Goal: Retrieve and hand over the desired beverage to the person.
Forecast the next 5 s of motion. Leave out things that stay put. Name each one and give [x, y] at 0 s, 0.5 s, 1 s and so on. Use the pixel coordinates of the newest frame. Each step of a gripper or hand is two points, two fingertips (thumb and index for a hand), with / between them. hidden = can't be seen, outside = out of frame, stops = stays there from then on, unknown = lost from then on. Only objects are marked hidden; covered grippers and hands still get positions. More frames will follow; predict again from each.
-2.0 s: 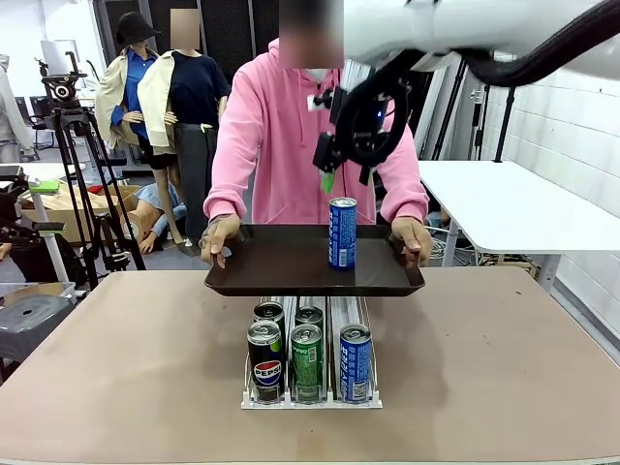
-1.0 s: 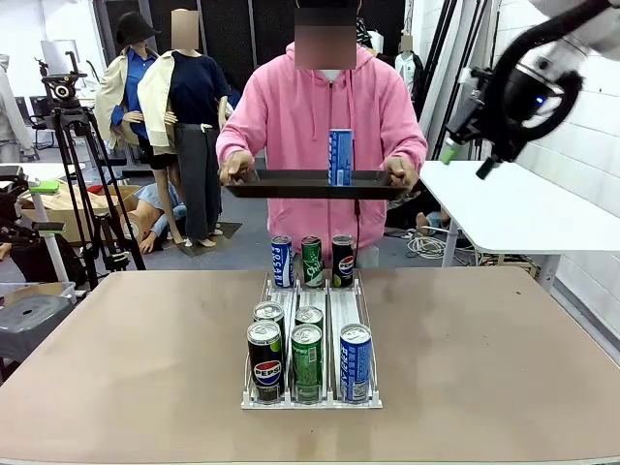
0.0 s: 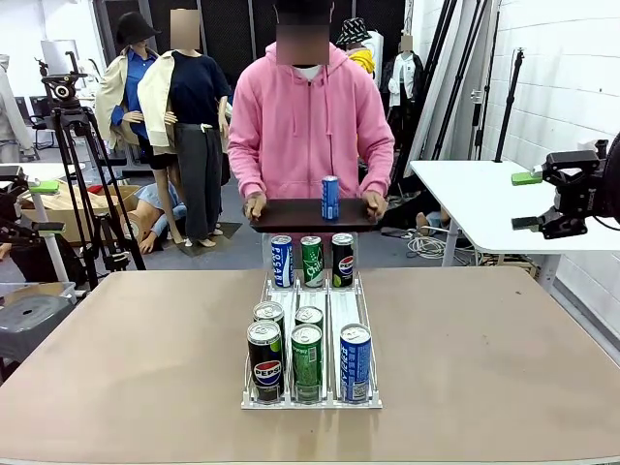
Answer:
blue Pocari Sweat can: [330, 198] [327, 207] stops
black Pepsi can: [342, 261] [342, 261] [342, 261] [345, 246] [350, 204] [351, 166] [350, 165] [346, 189] [342, 213] [340, 244] [343, 255]
hand on the right: [373, 206]/[379, 217] [378, 217]/[391, 241] [338, 234]/[360, 252] [341, 220]/[357, 242] [353, 177]/[362, 199] [361, 140]/[364, 158] [361, 138]/[362, 155] [355, 162]/[358, 181] [348, 186]/[353, 206] [341, 217]/[351, 238] [342, 227]/[354, 248]

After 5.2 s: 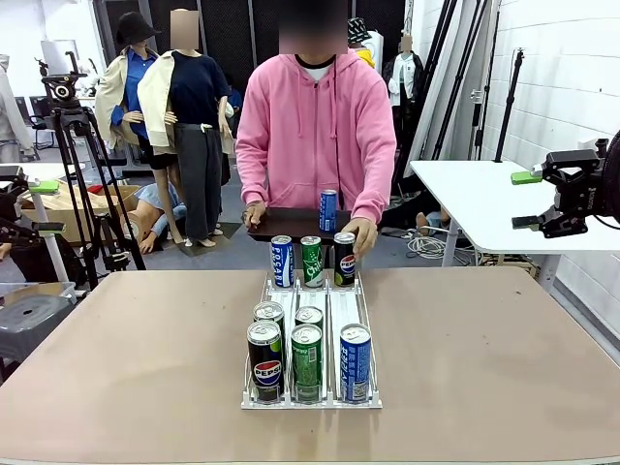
hand on the right: [342, 232]/[356, 252] [352, 222]/[361, 243] [361, 213]/[367, 233] [368, 210]/[373, 229] [372, 210]/[378, 228] [376, 212]/[382, 228] stops
robot's left gripper: [57, 191]/[62, 227] [57, 191]/[62, 227] [83, 196]/[83, 232] [165, 230]/[149, 263] [209, 234]/[187, 265] [239, 247]/[210, 276] [248, 272]/[214, 293] [261, 290]/[226, 304] [273, 311]/[237, 316] [277, 326]/[240, 323] [279, 339]/[242, 330]

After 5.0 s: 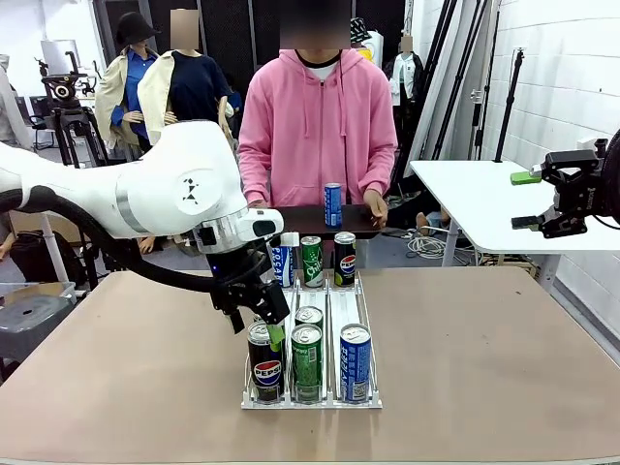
black Pepsi can: [266, 361] [266, 361] [266, 361] [266, 361] [266, 361] [265, 360] [264, 360] [263, 359] [263, 348] [261, 316] [260, 277]
black Pepsi can: [270, 340] [270, 340] [270, 340] [270, 340] [270, 340] [270, 340] [270, 340] [270, 340] [270, 344] [268, 352] [266, 361]
robot's left gripper: [279, 339]/[242, 330] [278, 345]/[243, 330] [283, 346]/[250, 327] [280, 345]/[247, 325] [281, 347]/[249, 328] [277, 348]/[254, 335] [278, 347]/[254, 335] [278, 348]/[254, 335] [279, 340]/[254, 327] [287, 308]/[260, 293] [279, 263]/[250, 249]

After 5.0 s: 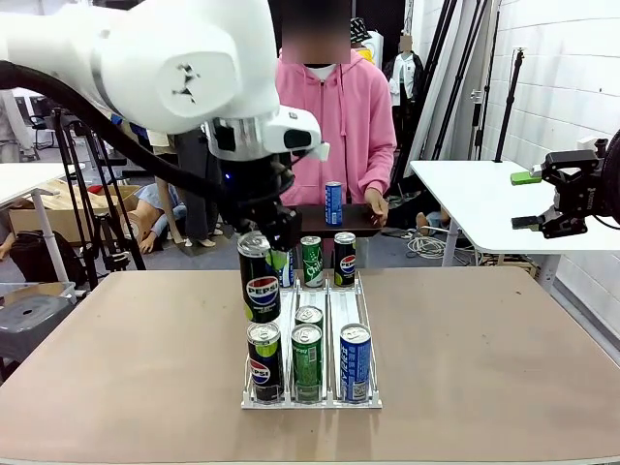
dark brown tray: [317, 221] [317, 221] [317, 221] [317, 216] [317, 210] [316, 205] [312, 204] [312, 220] [312, 247] [310, 258] [310, 255]
blue Pocari Sweat can: [333, 204] [333, 203] [333, 203] [334, 198] [335, 193] [336, 187] [334, 182] [336, 193] [340, 219] [341, 229] [340, 225]
black Pepsi can: [260, 277] [170, 247] [77, 234] [71, 228] [65, 222] [60, 217] [60, 217] [60, 217] [60, 218] [100, 213] [158, 200]
hand on the left: [259, 221]/[251, 226] [259, 221]/[251, 226] [259, 221]/[251, 226] [258, 214]/[251, 219] [258, 207]/[250, 213] [255, 199]/[247, 207] [237, 196]/[229, 206] [221, 212]/[214, 224] [211, 238]/[204, 249] [205, 249]/[198, 260] [203, 246]/[196, 258]
hand on the right: [378, 212]/[384, 225] [378, 212]/[385, 224] [378, 212]/[385, 224] [379, 207]/[386, 219] [381, 202]/[387, 213] [382, 195]/[389, 208] [387, 188]/[395, 206] [399, 199]/[409, 222] [411, 233]/[421, 251] [416, 248]/[424, 263] [417, 245]/[425, 260]
robot's left gripper: [279, 263]/[250, 249] [189, 229]/[160, 217] [97, 218]/[64, 208] [74, 197]/[37, 188] [77, 199]/[40, 191] [77, 199]/[40, 191] [77, 199]/[40, 191] [77, 199]/[40, 191] [77, 199]/[40, 191] [106, 197]/[70, 189] [174, 181]/[142, 172]

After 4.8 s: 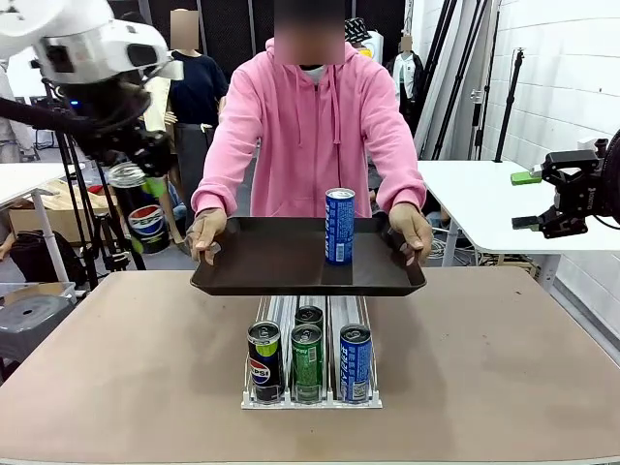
black Pepsi can: [139, 208] [187, 188] [228, 192] [240, 191] [250, 203] [252, 211] [255, 212] stops
robot's left gripper: [156, 192]/[123, 183] [201, 173]/[170, 164] [243, 178]/[215, 169] [255, 174]/[228, 166] [264, 188]/[239, 181] [265, 197]/[240, 190] [268, 196]/[243, 190] [269, 194]/[242, 188] [276, 182]/[239, 173] [284, 171]/[245, 162] [283, 174]/[244, 166]

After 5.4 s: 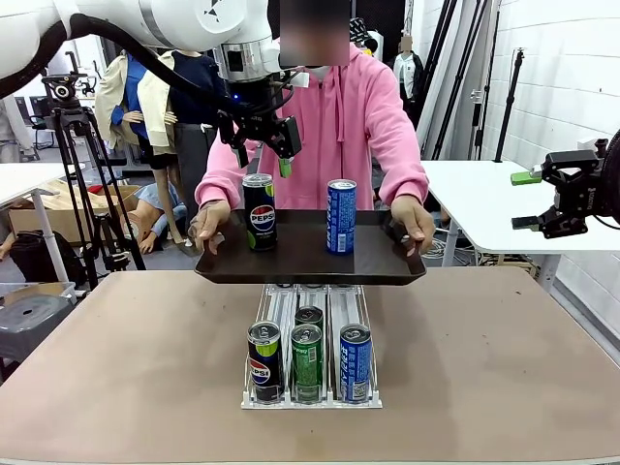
dark brown tray: [310, 247] [311, 246] [318, 237] [344, 199] [382, 172] [425, 162] [461, 173] [487, 185] [494, 190] stops
blue Pocari Sweat can: [341, 217] [341, 216] [347, 208] [369, 172] [399, 148] [434, 141] [460, 153] [481, 167] [490, 173] stops
black Pepsi can: [260, 212] [260, 211] [268, 203] [297, 170] [343, 148] [408, 143] [455, 160] [488, 176] [500, 182] stops
hand on the left: [204, 237]/[199, 250] [205, 235]/[200, 248] [215, 227]/[209, 239] [248, 192]/[243, 205] [311, 166]/[310, 181] [403, 163]/[398, 174] [463, 179]/[458, 189] [503, 193]/[497, 203] [513, 195]/[507, 206] [443, 214]/[437, 223] [345, 244]/[339, 252]
hand on the right: [418, 236]/[425, 252] [418, 235]/[425, 251] [422, 227]/[429, 242] [432, 186]/[440, 200] [442, 155]/[452, 165] [450, 147]/[459, 152] [456, 154]/[465, 158] [464, 165]/[471, 168] [464, 170]/[472, 173] [456, 167]/[464, 170] outside
robot's left gripper: [283, 174]/[244, 166] [283, 174]/[244, 166] [270, 142]/[228, 136] [191, 76]/[145, 93] [106, 94]/[83, 137] [53, 119]/[53, 170] [64, 136]/[62, 185] [58, 131]/[57, 181] [48, 156]/[50, 208] [59, 192]/[62, 244] [68, 199]/[69, 250]

